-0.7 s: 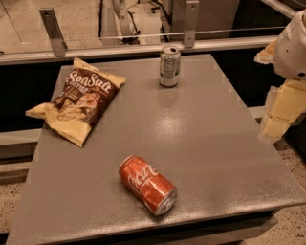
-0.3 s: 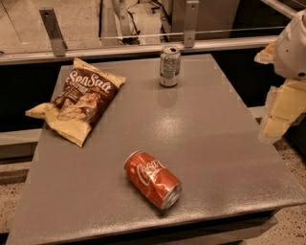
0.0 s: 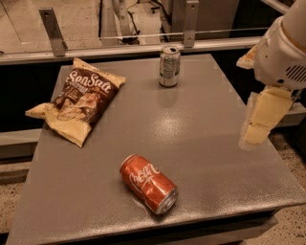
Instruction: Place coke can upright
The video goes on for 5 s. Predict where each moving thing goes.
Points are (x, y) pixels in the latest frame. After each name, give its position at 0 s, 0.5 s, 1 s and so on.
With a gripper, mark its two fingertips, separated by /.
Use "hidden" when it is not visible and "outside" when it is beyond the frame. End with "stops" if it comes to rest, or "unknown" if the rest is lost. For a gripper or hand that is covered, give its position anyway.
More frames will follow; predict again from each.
red Coca-Cola can: (149, 184) (150, 182) (151, 182) (149, 184) (150, 183) (151, 182) (150, 172) (148, 135) (145, 112) (140, 102) (136, 107)
robot gripper: (247, 146)/(239, 65) (197, 168)/(204, 81) (152, 188)/(171, 101) (125, 202)/(158, 119) (115, 209)/(155, 133) (122, 201)/(155, 151) (131, 178)/(153, 152) (126, 138)/(145, 113) (123, 111)/(138, 89) (120, 99)/(131, 78) (120, 107)/(128, 79)

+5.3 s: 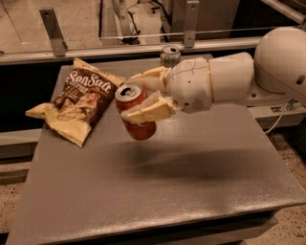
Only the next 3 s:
red Coca-Cola can: (136, 111) (133, 117) (131, 124) (131, 131) stops
robot gripper: (122, 115)/(128, 81) (119, 120)/(126, 87) (119, 127)/(126, 95) (120, 134)/(126, 102) (121, 137)/(127, 105) (129, 144)/(134, 98) (149, 161)/(154, 76)

